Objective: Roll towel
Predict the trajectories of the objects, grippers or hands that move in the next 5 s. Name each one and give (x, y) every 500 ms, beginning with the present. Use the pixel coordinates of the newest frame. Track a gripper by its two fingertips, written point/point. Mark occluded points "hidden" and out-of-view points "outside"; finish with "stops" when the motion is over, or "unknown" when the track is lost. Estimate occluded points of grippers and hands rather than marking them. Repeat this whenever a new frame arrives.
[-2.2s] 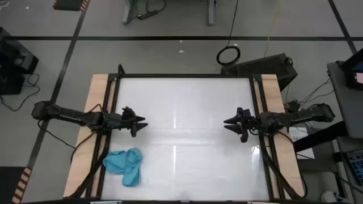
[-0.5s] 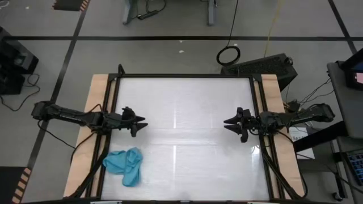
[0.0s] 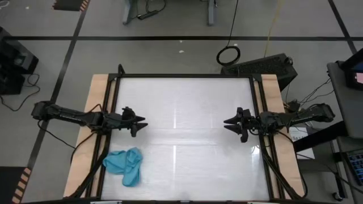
robot's right gripper: (224, 127)/(223, 123) (224, 127)/(223, 123) (223, 125)/(223, 121) (223, 125)/(223, 121) (228, 125)/(226, 122) (224, 129)/(221, 124) (201, 150)/(198, 145) (177, 163)/(175, 157) (157, 175)/(155, 170) (147, 173)/(146, 167) (139, 169)/(138, 163)

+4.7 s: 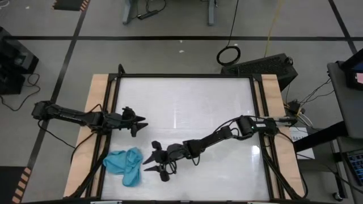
blue towel: (125, 165) (125, 165) (125, 165) (125, 165) (125, 165) (124, 165) (123, 166) (131, 166) (150, 161) (172, 156) (180, 148)
robot's left gripper: (146, 119)/(148, 125) (146, 119)/(148, 125) (146, 119)/(148, 125) (146, 119)/(148, 125) (146, 119)/(148, 125) (146, 119)/(148, 125) (146, 119)/(148, 125) (146, 119)/(148, 125) (146, 119)/(148, 125) (146, 120)/(148, 124) (144, 107)/(147, 112)
robot's right gripper: (143, 170)/(142, 164) (137, 163)/(137, 158) (140, 160)/(139, 155) (138, 160)/(137, 154) (140, 159)/(140, 153) (137, 164)/(137, 159) (134, 162)/(134, 161) (140, 162)/(140, 162) (165, 155)/(165, 155) (184, 149)/(184, 149) (193, 144)/(193, 144)

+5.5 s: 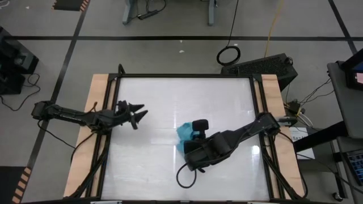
blue towel: (189, 139) (190, 152) (191, 159) (192, 164) (197, 167) (201, 167) (202, 167) (202, 167) (201, 167) (202, 167) (204, 169)
robot's left gripper: (145, 106)/(148, 112) (153, 122)/(153, 129) (172, 134)/(171, 143) (194, 140)/(193, 150) (196, 153)/(195, 153) (189, 143)/(189, 143) (190, 142)/(189, 148) stops
robot's right gripper: (193, 139)/(193, 139) (191, 150)/(191, 149) (191, 154)/(191, 154) (194, 162)/(194, 162) (200, 165)/(200, 165) (207, 163)/(207, 163) (206, 162)/(206, 162) (206, 163)/(206, 163) (206, 165)/(206, 165) (205, 163)/(205, 163) (213, 171)/(213, 171)

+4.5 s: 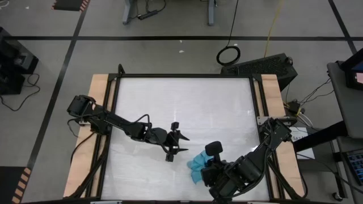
blue towel: (202, 167) (204, 169) (207, 172) (208, 174) (208, 174) (208, 175) (206, 171) (193, 157) (188, 152) stops
robot's left gripper: (190, 140)/(189, 150) (190, 140)/(189, 150) (190, 140)/(189, 149) (194, 140)/(193, 149) (211, 151)/(208, 159) (216, 158)/(213, 165) (208, 152)/(207, 152) (177, 132)/(177, 132) (168, 138)/(168, 138) (168, 143)/(168, 143) (167, 145)/(167, 145)
robot's right gripper: (205, 163)/(205, 163) (213, 171)/(213, 171) (217, 170)/(217, 170) (221, 175)/(221, 175) (220, 178)/(220, 178) (220, 178)/(220, 178) (220, 177)/(220, 177) (216, 169)/(215, 163) (201, 173)/(200, 165) (182, 161)/(182, 157) (180, 159)/(180, 156)

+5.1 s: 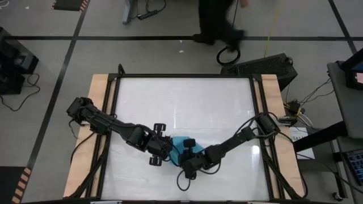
blue towel: (185, 151) (184, 155) (181, 168) (188, 163) (195, 148) (193, 142) (192, 138) (192, 136) (192, 136) (194, 137) (199, 141)
robot's left gripper: (167, 145)/(167, 145) (162, 145)/(162, 145) (155, 158)/(155, 158) (166, 136)/(166, 136) (179, 120)/(179, 120) (182, 108)/(182, 109) (179, 99)/(180, 106) (175, 127)/(173, 135) (176, 143)/(172, 151) (177, 150)/(173, 156) (189, 162)/(189, 163)
robot's right gripper: (180, 157)/(180, 155) (184, 161)/(184, 161) (203, 177)/(203, 177) (205, 153)/(205, 153) (216, 138)/(217, 133) (213, 152)/(214, 146) (212, 162)/(212, 156) (204, 170)/(204, 164) (191, 171)/(190, 165) (189, 171)/(188, 165) (191, 176)/(191, 170)

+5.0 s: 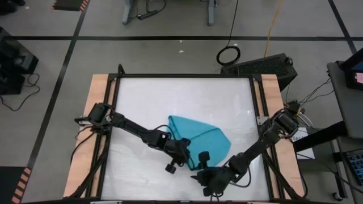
blue towel: (199, 141) (201, 144) (200, 144) (203, 148) (208, 156) (208, 156) (207, 158) (202, 167) (192, 162) (186, 142) (184, 119)
robot's left gripper: (189, 162)/(189, 163) (193, 164)/(193, 164) (191, 157)/(191, 158) (173, 143)/(171, 147) (181, 141)/(177, 145) (183, 143)/(179, 147) (175, 152)/(175, 152) (162, 145)/(162, 145) (147, 138)/(147, 138) (144, 130)/(144, 130) (147, 113)/(147, 113)
robot's right gripper: (191, 176)/(191, 170) (198, 169)/(198, 164) (199, 163)/(199, 162) (206, 178)/(206, 178) (216, 178)/(216, 178) (216, 178)/(216, 178) (219, 184)/(219, 184) (226, 187)/(226, 187) (226, 160)/(226, 160) (221, 148)/(221, 148) (216, 127)/(216, 127)

